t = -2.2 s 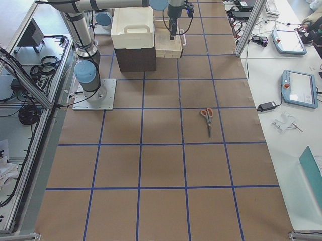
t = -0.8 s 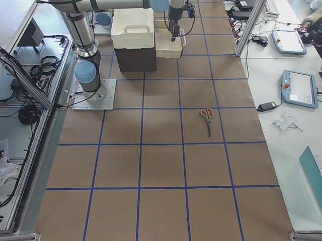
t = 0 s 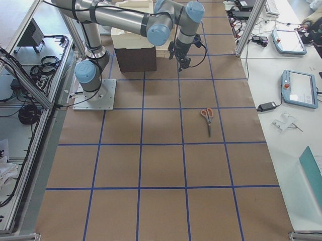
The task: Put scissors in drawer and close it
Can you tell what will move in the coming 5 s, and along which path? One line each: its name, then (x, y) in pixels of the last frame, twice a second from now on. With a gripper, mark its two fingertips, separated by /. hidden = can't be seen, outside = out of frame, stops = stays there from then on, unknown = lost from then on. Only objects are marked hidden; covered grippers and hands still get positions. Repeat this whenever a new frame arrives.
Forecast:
orange-handled scissors: (208, 118) (208, 118) (208, 118) (208, 118) (208, 118) (208, 118) (208, 119) (208, 119) (207, 115) (207, 111) (206, 106)
robot's right gripper: (171, 58)/(180, 69) (178, 84)/(190, 93) (189, 109)/(203, 114) (196, 118)/(210, 119) (200, 121)/(213, 120) (200, 122)/(213, 121) (199, 122)/(212, 122) (202, 122)/(211, 122) (204, 123)/(209, 122) (205, 120)/(210, 120) (203, 105)/(209, 105)

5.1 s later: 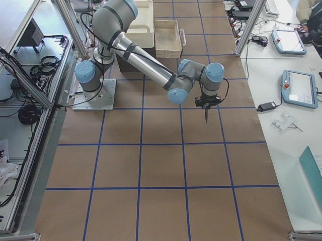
orange-handled scissors: (206, 106) (197, 69) (187, 49) (181, 40) (176, 34) (170, 27) (169, 29) (169, 34) (169, 37) stops
robot's left gripper: outside outside outside outside outside outside outside outside outside outside outside/(183, 4)
robot's right gripper: (203, 102)/(208, 102) (194, 72)/(200, 72) (182, 47)/(187, 47) (172, 34)/(177, 34) (167, 28)/(172, 29) (167, 30)/(172, 30) (167, 33)/(171, 34) (166, 35)/(171, 36) (165, 34)/(173, 35) (166, 30)/(179, 31) (172, 30)/(185, 33)

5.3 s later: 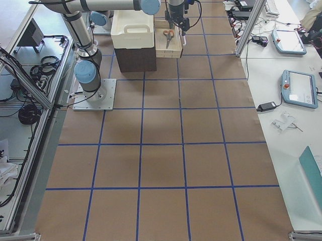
orange-handled scissors: (169, 37) (169, 37) (169, 37) (169, 37) (169, 37) (168, 37) (166, 37) (165, 36) stops
wooden drawer with white handle: (168, 39) (168, 39) (168, 39) (168, 39) (168, 39) (167, 39) (166, 39) (165, 38) stops
robot's left gripper: (184, 6)/(186, 13) (186, 16)/(188, 24) (187, 23)/(189, 30) (185, 27)/(187, 34) (184, 29)/(185, 37) (182, 30)/(184, 37) (180, 29)/(182, 36) (179, 27)/(180, 35) stops
robot's right gripper: (172, 29)/(184, 35) (174, 25)/(180, 35) (171, 25)/(174, 35) (167, 27)/(168, 37) (170, 28)/(170, 38) stops

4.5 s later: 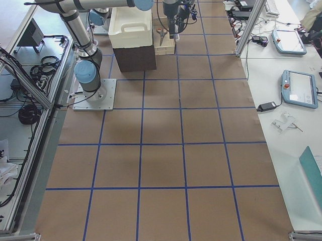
wooden drawer with white handle: (162, 37) (163, 38) (163, 39) (163, 39) (163, 39) (162, 39) (161, 39) (159, 39) (156, 39) (153, 39) (149, 39)
robot's left gripper: (175, 25)/(177, 33) (178, 25)/(179, 33) (180, 26)/(182, 33) (179, 27)/(182, 35) (177, 27)/(180, 35) (175, 26)/(178, 34) (174, 26)/(177, 34) (172, 26)/(175, 34) (169, 25)/(172, 34) (165, 27)/(167, 36) (162, 27)/(165, 36)

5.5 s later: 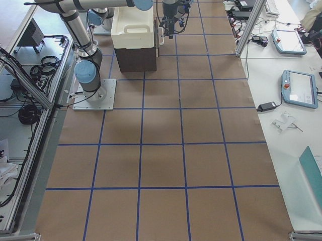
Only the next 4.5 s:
robot's left gripper: (160, 27)/(162, 36) (159, 26)/(160, 36) (158, 27)/(160, 36) (158, 26)/(160, 36) (157, 26)/(159, 36) (160, 26)/(162, 35) (173, 20)/(175, 28) (182, 0)/(183, 7) outside outside

